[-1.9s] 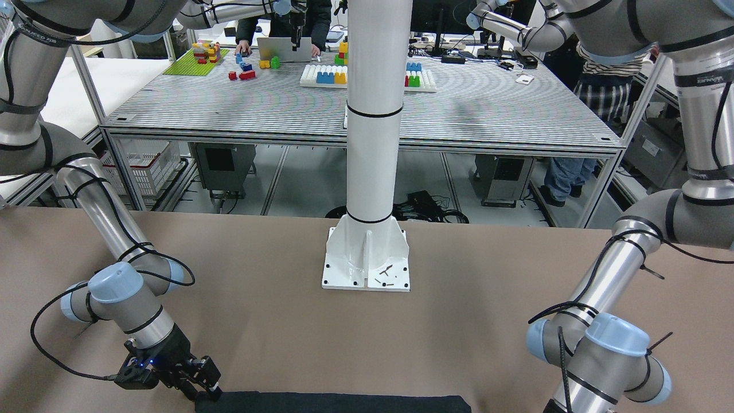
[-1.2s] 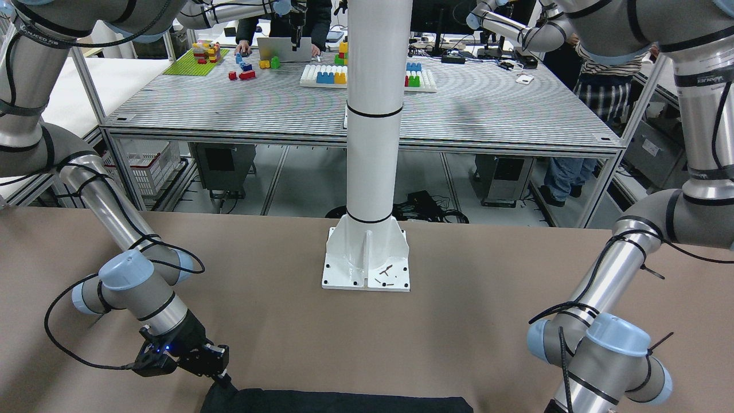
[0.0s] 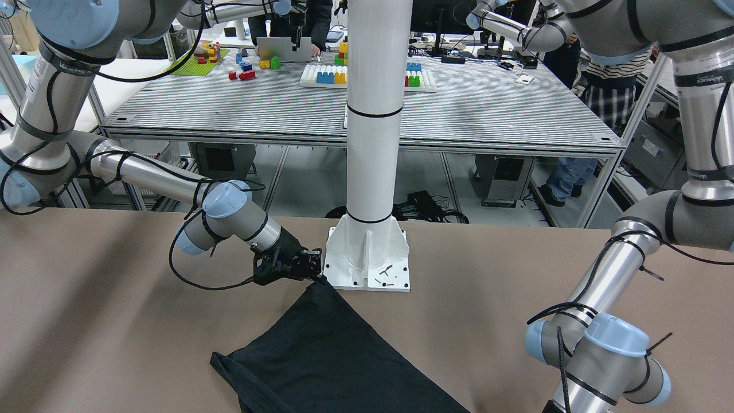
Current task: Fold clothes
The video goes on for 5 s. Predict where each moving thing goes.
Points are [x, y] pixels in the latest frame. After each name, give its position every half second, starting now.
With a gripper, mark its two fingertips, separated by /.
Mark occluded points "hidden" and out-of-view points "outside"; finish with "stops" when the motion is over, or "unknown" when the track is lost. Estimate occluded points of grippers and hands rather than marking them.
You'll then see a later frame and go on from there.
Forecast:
black garment: [333, 367] [333, 368] [334, 369] [334, 369] [334, 369] [334, 369] [334, 369] [336, 369] [341, 370] [344, 374] [347, 378]
left gripper: [318, 280]/[321, 278] [298, 307]/[316, 300] [278, 333]/[311, 322] [261, 351]/[296, 341] [243, 369]/[282, 360] [229, 382]/[271, 374] stops

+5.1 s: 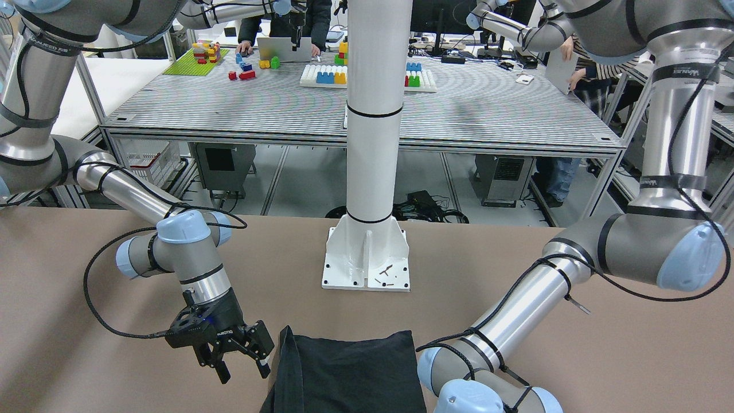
left gripper: [225, 382]/[266, 376] [234, 385]/[278, 374] [242, 390]/[289, 374] outside outside outside outside outside outside outside outside

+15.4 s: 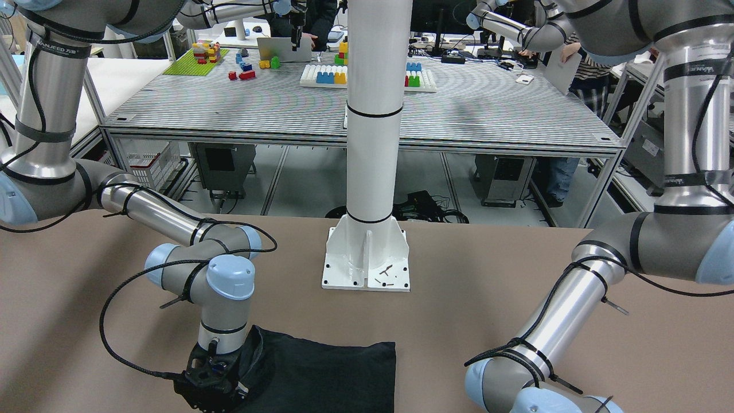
left gripper: outside [195, 412]/[220, 412] [212, 411]/[250, 412] [223, 407]/[269, 409] [217, 399]/[257, 401] [210, 391]/[246, 393] [221, 376]/[253, 380] [237, 359]/[267, 365] [257, 352]/[280, 357] [284, 360]/[292, 361] [286, 361]/[292, 361]

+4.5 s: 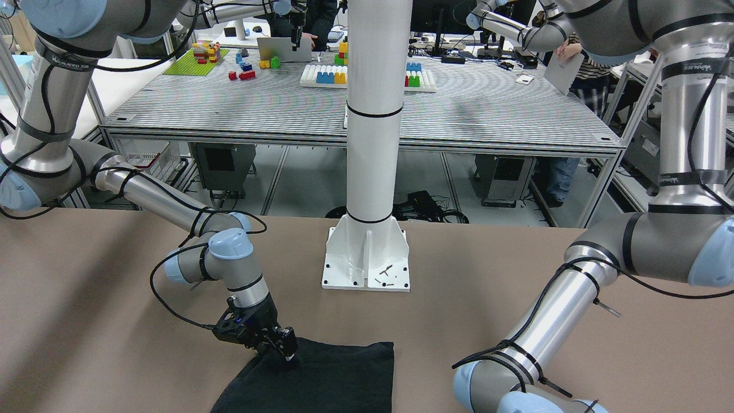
black garment: [315, 381] [319, 381] [323, 381] [325, 381] [325, 381] [325, 381] [325, 381] [325, 381] [323, 377] [317, 367] [312, 357]
left gripper: [286, 360]/[292, 361] [286, 361]/[292, 361] [287, 361]/[292, 360] [287, 361]/[292, 360] [288, 361]/[292, 360] [288, 361]/[292, 360] [288, 361]/[292, 360] [288, 361]/[292, 360] [288, 352]/[292, 351] [288, 327]/[292, 326] [288, 303]/[292, 300]
right gripper: outside outside outside [423, 403]/[459, 408] [414, 394]/[449, 399] [401, 381]/[435, 386] [388, 368]/[420, 372] [384, 363]/[411, 365] [383, 355]/[403, 355] [377, 332]/[390, 333] [370, 308]/[378, 310]

